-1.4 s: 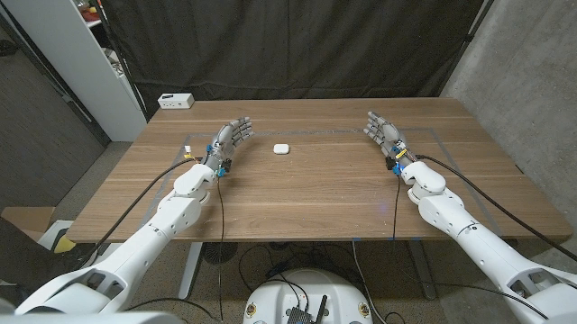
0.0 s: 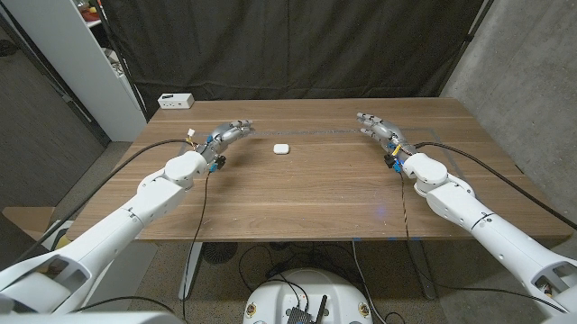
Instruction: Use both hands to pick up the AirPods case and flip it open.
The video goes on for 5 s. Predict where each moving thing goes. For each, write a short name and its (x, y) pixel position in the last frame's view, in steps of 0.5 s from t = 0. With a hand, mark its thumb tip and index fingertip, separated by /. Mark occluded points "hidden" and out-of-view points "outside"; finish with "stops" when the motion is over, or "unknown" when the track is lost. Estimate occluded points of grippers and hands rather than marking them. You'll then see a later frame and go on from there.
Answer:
white AirPods case: (281, 148) (281, 148) (281, 148) (281, 148) (281, 148) (281, 148) (282, 150) (283, 146) (284, 136) (287, 123) (296, 117)
left robot hand: (249, 129)/(252, 121) (260, 135)/(257, 121) (265, 139)/(264, 126) (270, 142)/(270, 130) (275, 144)/(276, 135) (279, 147)/(282, 142) (281, 150)/(285, 145) (281, 146)/(285, 140) (282, 137)/(286, 130) (284, 126)/(287, 116) (295, 116)/(296, 110)
right robot hand: (364, 121)/(357, 113) (360, 123)/(355, 114) (362, 125)/(357, 115) (366, 126)/(361, 115) (371, 127)/(365, 116) (376, 128)/(370, 117) (379, 129)/(373, 119) (380, 131)/(374, 119) (376, 129)/(369, 118) (369, 125)/(360, 115) (347, 127)/(338, 121)

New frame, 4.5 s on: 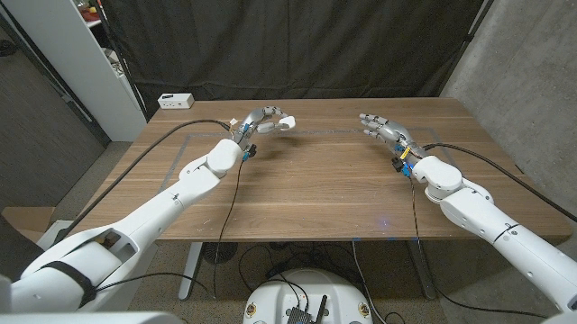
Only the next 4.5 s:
white AirPods case: (287, 123) (296, 117) (300, 112) (305, 112) stops
left robot hand: (284, 126)/(287, 116) (295, 116)/(296, 110) (298, 112)/(300, 104) (303, 111)/(305, 104) (307, 111)/(308, 105) (307, 111)/(308, 106) (307, 112)/(308, 106) (307, 110)/(308, 104) (304, 110)/(302, 102) (304, 110)/(301, 103)
right robot hand: (369, 125)/(360, 115) (347, 127)/(338, 121) (334, 124)/(326, 120) (323, 119)/(320, 115) (313, 115)/(315, 112) (307, 115)/(313, 111) stops

